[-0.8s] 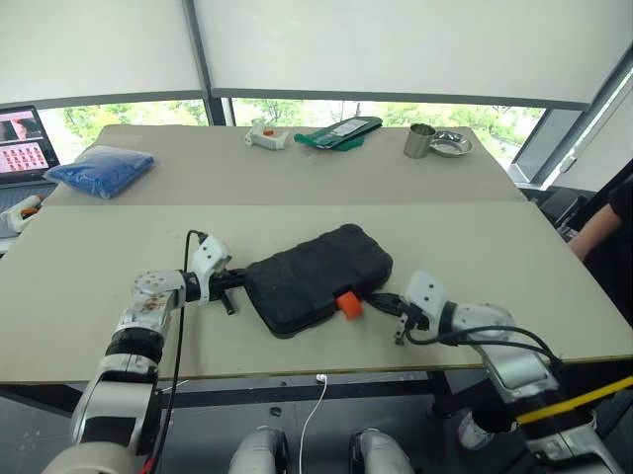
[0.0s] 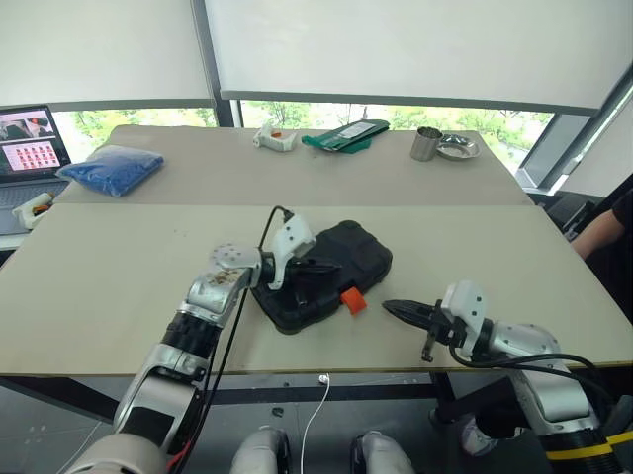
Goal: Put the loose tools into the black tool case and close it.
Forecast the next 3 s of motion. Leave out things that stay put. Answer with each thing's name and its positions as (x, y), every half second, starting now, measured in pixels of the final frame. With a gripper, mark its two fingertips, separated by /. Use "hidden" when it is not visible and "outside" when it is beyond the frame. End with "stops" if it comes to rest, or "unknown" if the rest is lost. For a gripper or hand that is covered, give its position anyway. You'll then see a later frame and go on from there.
left gripper: (341, 265)/(341, 268) (338, 265)/(338, 268) (334, 266)/(334, 269) (329, 267)/(329, 270) (292, 267)/(297, 283) (254, 268)/(264, 297) (204, 276)/(222, 314)
right gripper: (382, 302)/(382, 305) (367, 304)/(367, 307) (351, 306)/(351, 309) (342, 306)/(342, 309) (370, 299)/(366, 313) (398, 292)/(390, 318) (426, 288)/(413, 332)

